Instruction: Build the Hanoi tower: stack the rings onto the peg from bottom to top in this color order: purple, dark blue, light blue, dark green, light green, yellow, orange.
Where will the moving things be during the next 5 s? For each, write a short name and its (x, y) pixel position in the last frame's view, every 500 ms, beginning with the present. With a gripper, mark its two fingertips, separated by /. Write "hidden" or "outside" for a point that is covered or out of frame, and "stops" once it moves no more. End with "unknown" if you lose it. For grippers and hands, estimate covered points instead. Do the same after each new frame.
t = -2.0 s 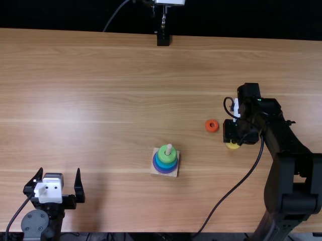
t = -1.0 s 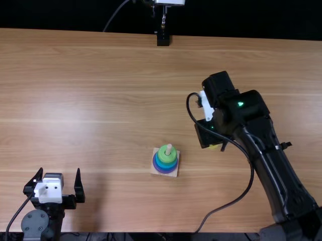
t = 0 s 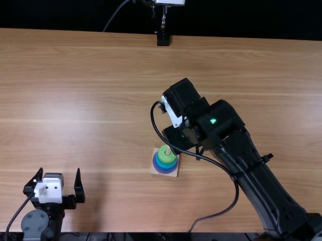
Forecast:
robot's right gripper: (168, 140)/(184, 131) (162, 144)/(177, 134) (159, 144)/(174, 135) (158, 145)/(173, 136) (155, 147)/(172, 136) (151, 150)/(176, 134) (177, 123)/(206, 114) (193, 106)/(224, 108) (194, 122)/(223, 126) (201, 125)/(230, 126) (199, 133)/(226, 132)

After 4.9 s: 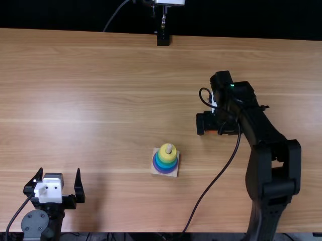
robot's right gripper: (199, 132)/(227, 131) (197, 127)/(224, 126) (202, 126)/(219, 125) (204, 124)/(217, 124) (193, 121)/(207, 119) (173, 134)/(187, 128) (166, 145)/(180, 137) (165, 145)/(180, 137) (165, 145)/(179, 137) (163, 148)/(178, 140) (160, 150)/(174, 142)

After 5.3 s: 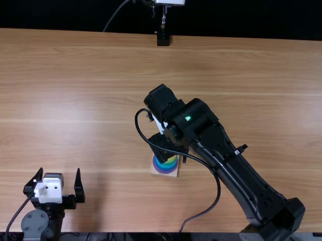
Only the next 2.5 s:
robot's right gripper: (157, 152)/(177, 140) (178, 93)/(208, 86) (242, 105)/(278, 106) (240, 161)/(275, 160) (237, 167)/(272, 164) (236, 170)/(271, 167)

